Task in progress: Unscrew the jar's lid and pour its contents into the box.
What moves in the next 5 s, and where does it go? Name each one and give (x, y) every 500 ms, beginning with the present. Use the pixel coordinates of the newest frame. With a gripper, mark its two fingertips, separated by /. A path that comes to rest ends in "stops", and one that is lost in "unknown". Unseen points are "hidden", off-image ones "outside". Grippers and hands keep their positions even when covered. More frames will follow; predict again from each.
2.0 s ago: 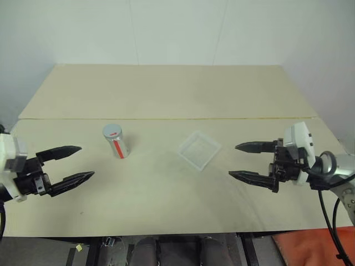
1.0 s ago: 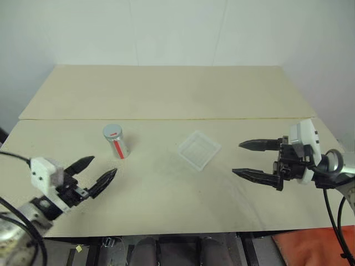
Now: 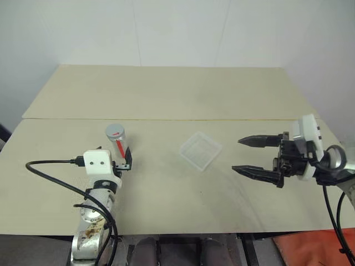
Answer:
clear jar with red stripe: (118, 144) (118, 144) (118, 144) (116, 144) (115, 144) (114, 139) (120, 137) (125, 136) (138, 134) (153, 132) (154, 136)
grey lid with red arrow: (113, 131) (113, 131) (113, 131) (113, 131) (113, 131) (111, 126) (116, 123) (121, 120) (135, 118) (150, 116) (152, 120)
left gripper: (101, 146)/(129, 146) (108, 144)/(134, 142) (106, 141)/(132, 139) (106, 139)/(128, 137) (106, 137)/(124, 136) (108, 132)/(123, 134) (120, 129)/(130, 138) (132, 127)/(137, 142) (144, 125)/(149, 141) (159, 124)/(163, 139) (160, 127)/(163, 143)
right gripper: (237, 141)/(231, 167) (239, 141)/(232, 167) (240, 141)/(234, 167) (240, 142)/(234, 169) (241, 143)/(235, 170) (235, 138)/(228, 165) (223, 125)/(214, 150) (210, 112)/(200, 135) (186, 104)/(174, 127) (158, 98)/(144, 122) (151, 104)/(141, 126)

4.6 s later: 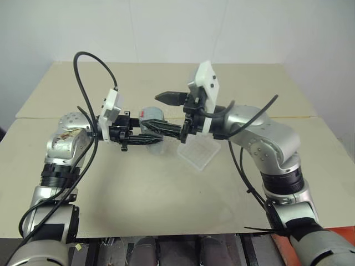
clear jar with red stripe: (154, 133) (154, 136) (155, 143) (152, 155) (146, 146) (147, 133) (156, 132) (156, 132) (155, 132) stops
grey lid with red arrow: (151, 116) (152, 120) (153, 128) (151, 140) (144, 130) (145, 118) (154, 116) (154, 116) (154, 116) stops
left gripper: (160, 124)/(164, 140) (160, 128)/(163, 144) (162, 135)/(163, 152) (161, 146)/(160, 165) (155, 136)/(155, 154) (154, 124)/(157, 139) (162, 123)/(165, 137) (162, 123)/(165, 137) (161, 123)/(165, 137) stops
right gripper: (155, 98)/(140, 122) (150, 106)/(141, 127) (145, 117)/(144, 137) (142, 126)/(154, 150) (154, 116)/(162, 143) (166, 107)/(161, 133) (153, 100)/(136, 122) (152, 101)/(136, 122) (155, 101)/(140, 122) (158, 100)/(143, 122) (160, 98)/(145, 122)

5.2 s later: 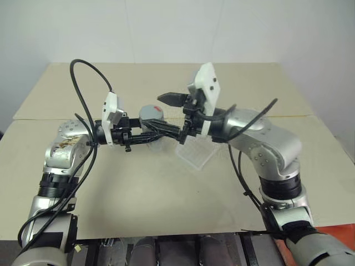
right gripper: (157, 98)/(141, 121) (158, 99)/(142, 122) (158, 101)/(142, 122) (165, 101)/(150, 123) (173, 99)/(157, 119) (176, 98)/(160, 116) (180, 101)/(168, 122) (158, 100)/(143, 121) (153, 101)/(138, 121) (147, 103)/(135, 120) (145, 105)/(134, 121)

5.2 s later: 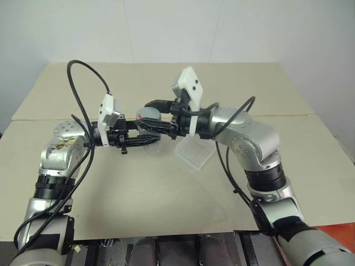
clear jar with red stripe: (150, 133) (152, 147) (153, 131) (158, 125) (168, 117) (187, 119) (206, 122) (202, 115) (164, 101) (168, 102) (199, 115)
grey lid with red arrow: (148, 116) (189, 99) (240, 126) (241, 148) (244, 150) (247, 150) (251, 151) (251, 151) (247, 150) (249, 151) (251, 151)
left gripper: (157, 124)/(160, 139) (158, 139)/(161, 153) (159, 123)/(163, 137) (163, 117)/(168, 131) (172, 110)/(177, 124) (192, 115)/(196, 123) (214, 123)/(217, 122) (210, 115)/(213, 114) (159, 96)/(174, 103) (167, 92)/(175, 103) (205, 113)/(209, 115)
right gripper: (144, 106)/(134, 121) (186, 89)/(174, 101) (241, 119)/(227, 124) (244, 137)/(232, 143) (254, 136)/(235, 146) (247, 130)/(233, 143) (239, 131)/(230, 146) (236, 131)/(226, 146) (239, 118)/(226, 134) (236, 119)/(224, 135) (238, 121)/(225, 136)

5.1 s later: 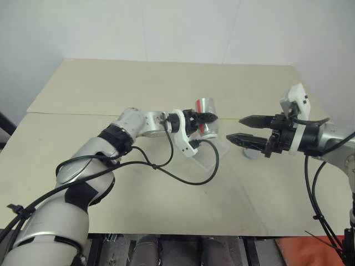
clear jar with red stripe: (207, 118) (210, 123) (206, 115) (171, 102) (154, 117) (167, 102) (216, 127) (209, 122) (187, 120) (166, 125) (152, 129)
small brown pellet: hidden hidden hidden hidden hidden hidden (211, 151) (212, 160) (210, 160) stops
left gripper: (215, 118)/(218, 117) (218, 124)/(221, 124) (212, 114)/(215, 115) (172, 93)/(176, 103) (149, 111)/(162, 116) (167, 94)/(175, 104) (223, 129)/(226, 129) (216, 123)/(220, 122) (190, 117)/(197, 118) (163, 120)/(174, 123) (145, 122)/(161, 128)
right gripper: (239, 121)/(226, 137) (240, 117)/(226, 132) (238, 118)/(225, 133) (238, 119)/(225, 134) (236, 120)/(224, 133) (238, 122)/(225, 135) (242, 119)/(228, 132) (244, 117)/(230, 130) (244, 117)/(230, 132) (244, 117)/(232, 132) (245, 117)/(232, 134)

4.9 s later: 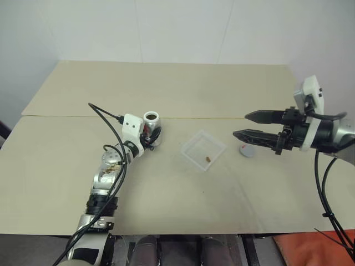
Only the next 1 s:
left gripper: (146, 122)/(161, 127) (140, 122)/(160, 133) (127, 130)/(142, 149)
right gripper: (245, 116)/(232, 134) (244, 119)/(232, 136) (245, 125)/(233, 141)

